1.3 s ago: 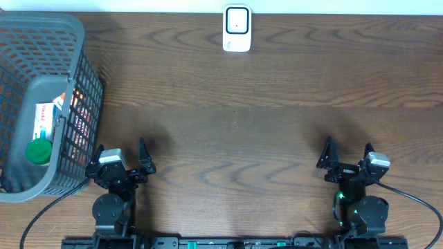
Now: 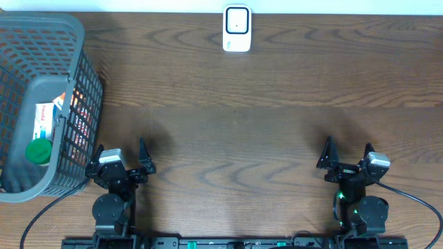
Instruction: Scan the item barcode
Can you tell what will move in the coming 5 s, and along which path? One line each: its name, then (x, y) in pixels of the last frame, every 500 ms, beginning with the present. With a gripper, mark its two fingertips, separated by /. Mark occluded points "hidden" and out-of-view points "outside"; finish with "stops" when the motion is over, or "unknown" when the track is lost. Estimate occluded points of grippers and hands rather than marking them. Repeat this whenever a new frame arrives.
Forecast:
robot's left gripper: (103, 147)/(140, 139) (103, 147)/(140, 139) (103, 146)/(140, 139) (130, 133)/(166, 139) (119, 93)/(161, 96) outside/(28, 61) outside/(3, 109) (16, 162)/(31, 127) (39, 173)/(52, 141) (47, 173)/(57, 150) (15, 149)/(25, 124)

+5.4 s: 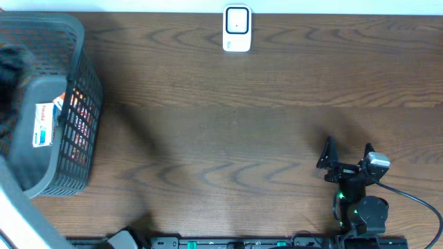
white jar with green lid: hidden hidden (228, 118) (231, 118) (235, 118) (239, 118) stops
robot's left gripper: (17, 82)/(27, 52) (172, 85)/(199, 74) (213, 115)/(236, 115) (230, 121)/(254, 125) (212, 73)/(250, 81) outside/(14, 52) (7, 101)/(40, 73) (47, 114)/(71, 89) (62, 113)/(85, 90) (58, 113)/(81, 90) (64, 115)/(84, 93)

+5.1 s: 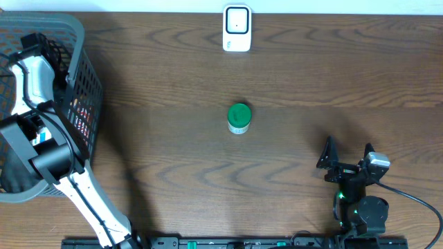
small orange box: hidden hidden (188, 43) (227, 82) (279, 135) stops
robot's left gripper: (65, 114)/(83, 94) (36, 115)/(51, 94) (77, 59)/(94, 38) (257, 96)/(284, 95) (265, 135)/(295, 140) (237, 28)/(283, 42) outside/(2, 46) outside/(25, 74) (13, 125)/(47, 107) (13, 137)/(46, 119) (26, 142)/(56, 125)

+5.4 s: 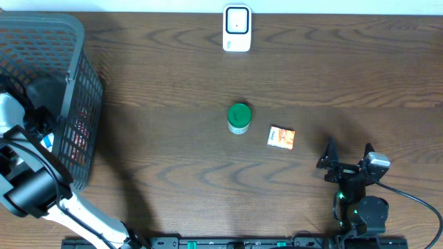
white Panadol box: (45, 130) (53, 126) (57, 124) (57, 124) (57, 124) (57, 124) (57, 124) (56, 123) (55, 121) (53, 101) (50, 68)
robot's left gripper: (39, 142)/(54, 132) (12, 121)/(28, 107) (8, 112)/(30, 85) (26, 137)/(35, 101) (28, 138)/(29, 102) (51, 149)/(45, 118) (58, 141)/(50, 113) (62, 135)/(51, 108) (57, 121)/(53, 114) (27, 99)/(25, 95) (32, 71)/(30, 65)

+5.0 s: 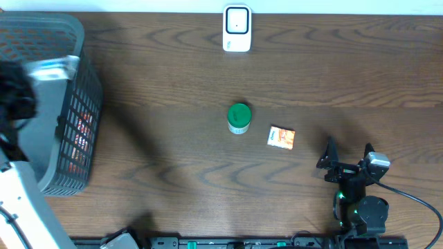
white Panadol box: (50, 68) (169, 93) (190, 124) (191, 140) (195, 137) stops
red candy bar: (80, 142) hidden (80, 142) (80, 142) (80, 142) (80, 142) (80, 142) (80, 142) (80, 142) (74, 140) (67, 136)
robot's left gripper: (32, 71)/(30, 65) (154, 84)/(157, 80) (180, 122)/(183, 119) (169, 141)/(186, 131) (158, 105)/(183, 90) outside/(18, 68) outside (23, 136)/(49, 112) (57, 143)/(82, 126) (69, 144)/(92, 132) (72, 146)/(74, 145)

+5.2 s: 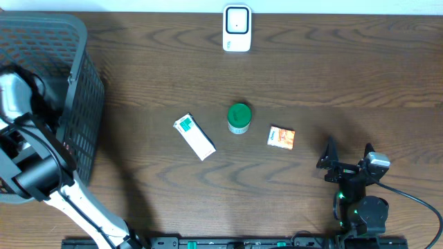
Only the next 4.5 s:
white jar with green lid: (239, 118) (239, 118) (239, 118) (239, 118) (239, 118) (239, 118) (239, 118) (236, 116) (227, 113) (227, 113)
small orange box: (281, 138) (281, 138) (281, 138) (281, 138) (281, 138) (281, 138) hidden hidden hidden (258, 111)
red candy bar: (64, 135) (29, 66) (176, 75) (253, 111) (276, 142) (289, 155) (286, 156) (267, 137) (264, 131) (264, 131)
robot's left gripper: (61, 144)/(63, 143) (32, 58)/(34, 56) (181, 74)/(184, 74) (254, 105)/(256, 105) (279, 140)/(281, 141) (295, 152)/(297, 153) (291, 152)/(293, 154) (258, 126)/(272, 134) (281, 112)/(306, 132) (184, 19)/(230, 33)
robot's right gripper: (331, 137)/(366, 144) (331, 137)/(366, 144) (331, 137)/(366, 144) (331, 137)/(366, 144) (331, 137)/(366, 144) (331, 137)/(366, 144) (331, 137)/(366, 144) (331, 137)/(366, 144) (331, 137)/(366, 144) (321, 139)/(355, 141)

